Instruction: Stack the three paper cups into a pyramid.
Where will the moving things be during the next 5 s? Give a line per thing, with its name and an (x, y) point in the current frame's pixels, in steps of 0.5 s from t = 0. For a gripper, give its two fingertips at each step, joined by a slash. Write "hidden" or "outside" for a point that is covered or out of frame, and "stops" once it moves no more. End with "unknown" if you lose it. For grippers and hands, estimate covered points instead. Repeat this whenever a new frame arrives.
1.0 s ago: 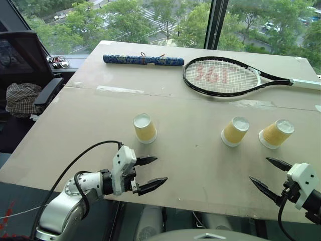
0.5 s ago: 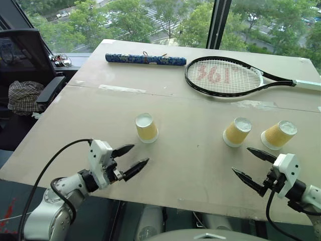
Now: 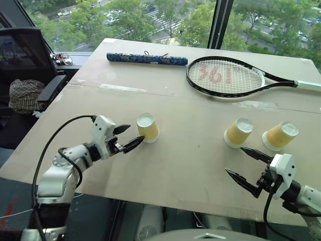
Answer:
yellow paper cup: (146, 129) (149, 121) (175, 133) (186, 134) (188, 132) (188, 132) (188, 132) (188, 132) (187, 131) (184, 130) (183, 129)
yellow paper cup: (237, 132) (237, 132) (237, 132) (237, 132) (237, 132) (237, 132) (234, 134) (218, 141) (208, 140) (205, 138) (205, 138)
left gripper: (131, 126)/(144, 137) (146, 115)/(156, 125) (172, 127)/(180, 139) (180, 126)/(187, 140) (174, 122)/(182, 138) (169, 134)/(177, 156) (166, 142)/(173, 167) (161, 147)/(169, 174) (145, 157)/(151, 185) stops
right gripper: (240, 148)/(225, 168) (243, 146)/(226, 166) (244, 147)/(226, 167) (249, 144)/(228, 162) (255, 138)/(232, 153) (249, 130)/(229, 138) (241, 127)/(226, 131) (225, 133)/(210, 143) (214, 131)/(200, 142) (210, 128)/(197, 141) (210, 124)/(196, 145)

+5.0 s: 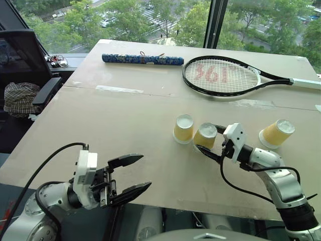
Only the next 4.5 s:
yellow paper cup: (277, 134) (277, 134) (277, 134) (277, 134) (278, 134) (222, 112) (204, 110) (199, 115) (199, 117) (202, 117)
left gripper: (144, 156)/(152, 182) (149, 154)/(157, 181) (150, 147)/(158, 174) (157, 141)/(163, 169) (160, 142)/(165, 169) (151, 148)/(159, 172) (144, 151)/(154, 174) (136, 151)/(148, 174) (139, 153)/(151, 175) (142, 159)/(154, 178)
right gripper: (210, 124)/(196, 145) (219, 124)/(205, 141) (246, 114)/(229, 133) (284, 119)/(263, 124) (286, 124)/(270, 127) (228, 98)/(214, 111) (210, 95)/(196, 112) (204, 99)/(191, 117) (221, 114)/(210, 134) (245, 130)/(236, 153)

